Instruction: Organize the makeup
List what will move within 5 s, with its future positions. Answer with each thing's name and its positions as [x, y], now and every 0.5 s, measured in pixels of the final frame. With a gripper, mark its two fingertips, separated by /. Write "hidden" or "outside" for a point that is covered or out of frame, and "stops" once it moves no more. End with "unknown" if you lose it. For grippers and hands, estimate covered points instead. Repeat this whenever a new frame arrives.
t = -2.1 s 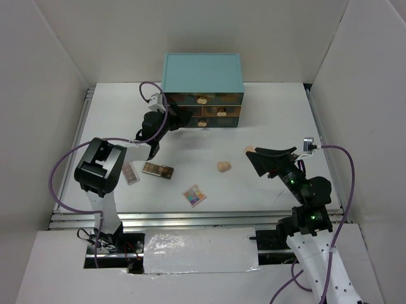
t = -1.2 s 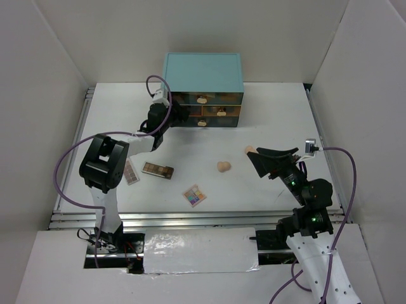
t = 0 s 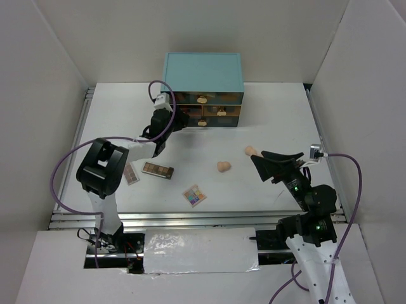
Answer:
small clear drawer with gold handle: [184, 114] [183, 121] [183, 125] stops
beige makeup sponge: [223, 167] [223, 167] [223, 167] [223, 167] [223, 167] hidden hidden hidden hidden [176, 125] [174, 129]
robot's left gripper: [180, 118]/[189, 115] [181, 129]/[189, 127] [180, 137]/[194, 134] [194, 150]/[213, 152] [217, 156]/[235, 166] [219, 165]/[227, 170] [216, 137]/[226, 142] [180, 108]/[193, 111] [181, 110]/[203, 116] [232, 135]/[250, 145] [240, 137]/[257, 146]
robot's right gripper: [253, 153]/[262, 150] [254, 156]/[264, 153] [253, 157]/[263, 154] [252, 159]/[262, 155] [253, 162]/[264, 155] [254, 163]/[265, 156] [256, 164]/[268, 157] [257, 162]/[270, 156] [255, 154]/[269, 154] [260, 155]/[275, 157] [261, 156]/[275, 157]

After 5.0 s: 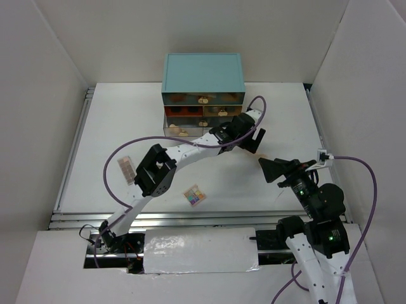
beige makeup sponge: [251, 151] [251, 151] [250, 150] [243, 147] [224, 117] hidden hidden [189, 122] [190, 125] stops
robot's left gripper: [240, 136]/[257, 146] [244, 144]/[253, 148] [247, 145]/[248, 146] [241, 145]/[241, 145] [205, 103]/[205, 103] [172, 105]/[187, 105] [212, 111]/[233, 116] [251, 148]/[269, 156] [259, 156]/[265, 158] [244, 145]/[246, 146] [183, 101]/[185, 101]
robot's right gripper: [261, 156]/[275, 157] [261, 158]/[275, 158] [261, 159]/[276, 159] [261, 159]/[276, 159] [261, 160]/[275, 159] [260, 159]/[274, 158] [263, 156]/[278, 157] [275, 157]/[291, 160] [277, 160]/[293, 162] stops

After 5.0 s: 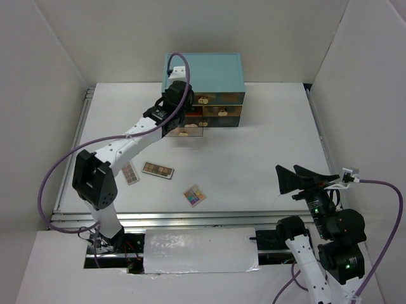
small clear drawer with gold handle: [183, 125] [183, 125] [183, 125] [184, 123] [184, 114] [184, 111] stops
robot's left gripper: [184, 100]/[186, 100] [171, 110]/[193, 109] [173, 128]/[173, 128] [183, 134]/[183, 134] [190, 119]/[190, 119] [193, 113]/[193, 113] [177, 121]/[196, 120] [147, 133]/[170, 129] [124, 148]/[148, 145] [125, 155]/[149, 157] [130, 156]/[154, 160]
robot's right gripper: [278, 162]/[295, 163] [280, 161]/[296, 162] [279, 160]/[296, 161] [278, 160]/[295, 160] [272, 157]/[289, 158] [256, 152]/[271, 155] [233, 147]/[241, 157] [209, 130]/[209, 142] [203, 125]/[203, 136] [203, 122]/[204, 135] [202, 120]/[204, 129]

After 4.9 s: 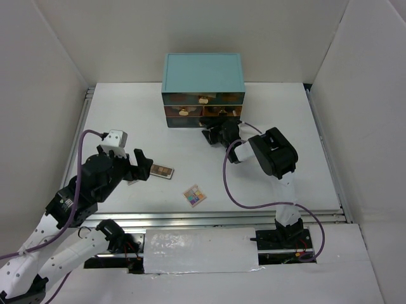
wide clear drawer with gold handle: [203, 122] [203, 122] [203, 122] [205, 130] [207, 137] stops
robot's left gripper: [129, 156]/[153, 159] [132, 157]/[155, 162] [133, 156]/[156, 161] [133, 156]/[156, 161] [133, 157]/[157, 160] [167, 179]/[189, 185] [190, 189]/[208, 202] [186, 183]/[202, 196] [190, 187]/[205, 200] [195, 185]/[209, 197] [197, 113]/[217, 117]
robot's right gripper: [202, 121]/[204, 130] [202, 121]/[204, 127] [203, 121]/[204, 126] [205, 134]/[206, 138] [207, 141]/[208, 156] [221, 146]/[222, 158] [247, 152]/[256, 155] [247, 162]/[258, 163] [248, 163]/[259, 163] [257, 163]/[268, 163] [262, 162]/[274, 163]

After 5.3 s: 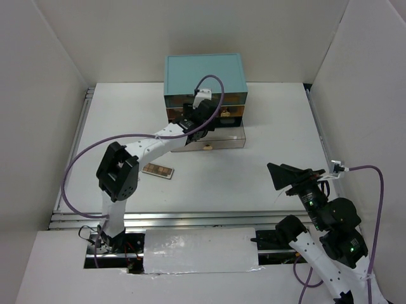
long brown eyeshadow palette: [158, 170] [158, 170] [158, 170] [158, 170] [158, 170] [157, 171] [164, 166] hidden hidden hidden [206, 130]
robot's left gripper: [189, 119]/[207, 120] [185, 130]/[204, 129] [170, 131]/[191, 126] [146, 162]/[163, 147] [150, 177]/[162, 160] [154, 181]/[163, 165] [156, 179]/[163, 168] [175, 148]/[186, 138] [192, 136]/[200, 124] [198, 137]/[203, 125] [198, 136]/[207, 118]
robot's right gripper: [269, 161]/[281, 162] [266, 160]/[280, 161] [265, 160]/[279, 161] [259, 163]/[272, 162] [258, 165]/[271, 163] [262, 167]/[274, 164] [268, 167]/[281, 164] [269, 166]/[282, 164] [273, 166]/[286, 165] stops

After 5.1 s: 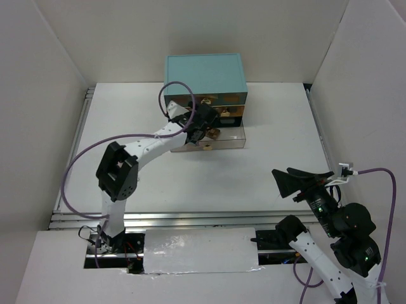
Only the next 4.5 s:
slim pinkish eyeshadow palette: hidden hidden [128, 170] [128, 170] [167, 143] [197, 129] [207, 135] [214, 139] [214, 139] [214, 135]
robot's left gripper: [193, 132]/[204, 113] [124, 156]/[136, 138] [121, 177]/[136, 163] [124, 176]/[134, 166] [166, 136]/[177, 126] [202, 130]/[209, 119] [201, 128]/[210, 111] [168, 118]/[187, 104] [118, 165]/[140, 164] [125, 167]/[147, 169]
robot's right gripper: [273, 166]/[287, 165] [269, 168]/[283, 166] [263, 170]/[275, 167] [263, 171]/[275, 167] [267, 167]/[279, 165] [273, 165]/[286, 164] [261, 160]/[277, 161] [228, 158]/[228, 158] [211, 159]/[211, 159] [205, 147]/[205, 147]

